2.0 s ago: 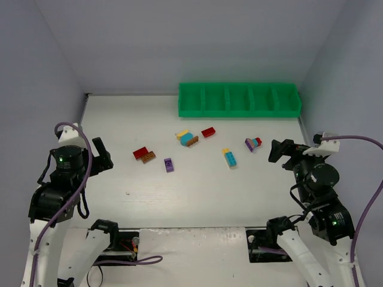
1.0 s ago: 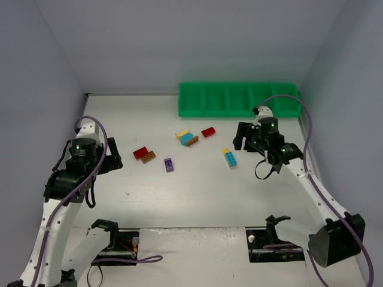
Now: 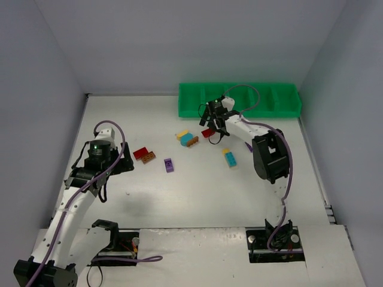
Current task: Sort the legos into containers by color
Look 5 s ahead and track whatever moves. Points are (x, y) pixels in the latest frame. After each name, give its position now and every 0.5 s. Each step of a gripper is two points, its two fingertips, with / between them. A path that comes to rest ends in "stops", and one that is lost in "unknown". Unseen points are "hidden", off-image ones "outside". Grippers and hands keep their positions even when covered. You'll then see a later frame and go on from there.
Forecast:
small red lego brick: (208, 132) (207, 134) (210, 124) (215, 106) (217, 105) hidden (214, 107) stops
robot's right gripper: (204, 125)/(221, 131) (208, 129)/(214, 133) (209, 126)/(216, 127) (218, 88)/(225, 88) (210, 91)/(225, 89) (185, 116)/(202, 109) (165, 159)/(181, 152) (168, 168)/(175, 165) (191, 138)/(197, 136) (235, 97)/(242, 97) (230, 101)/(245, 101)

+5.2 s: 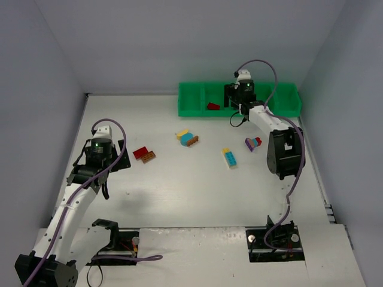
brown lego brick: (148, 157) (148, 157) (148, 157) hidden hidden hidden hidden hidden hidden (190, 105) (190, 105)
robot's left gripper: (104, 164)/(125, 159) (107, 164)/(128, 160) (124, 165)/(143, 156) (139, 163)/(156, 154) (140, 162)/(155, 153) (144, 161)/(154, 155) (158, 128)/(170, 126) (179, 101)/(190, 102) (186, 96)/(197, 98) (179, 97)/(195, 100) (141, 110)/(158, 116)
robot's right gripper: (226, 101)/(242, 100) (181, 126)/(197, 119) (193, 131)/(211, 126) (208, 131)/(227, 128) (215, 134)/(234, 132) (214, 134)/(233, 132) (218, 132)/(237, 131) (218, 137)/(237, 135) (219, 143)/(237, 140) (218, 144)/(236, 142) (210, 149)/(227, 145)

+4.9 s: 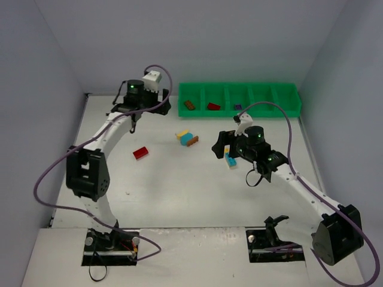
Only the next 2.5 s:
large red lego brick: (141, 153) (141, 153) (141, 154) (146, 153) (176, 141) (184, 141)
robot's left gripper: (154, 103)/(171, 107) (137, 144)/(151, 152) (141, 150)/(150, 155) (146, 149)/(150, 152) (173, 138)/(176, 143) (181, 137)/(184, 142)
robot's right gripper: (212, 148)/(230, 144) (206, 150)/(223, 146) (205, 150)/(222, 146) (201, 146)/(217, 142) (187, 132)/(199, 131) (180, 135)/(192, 134)

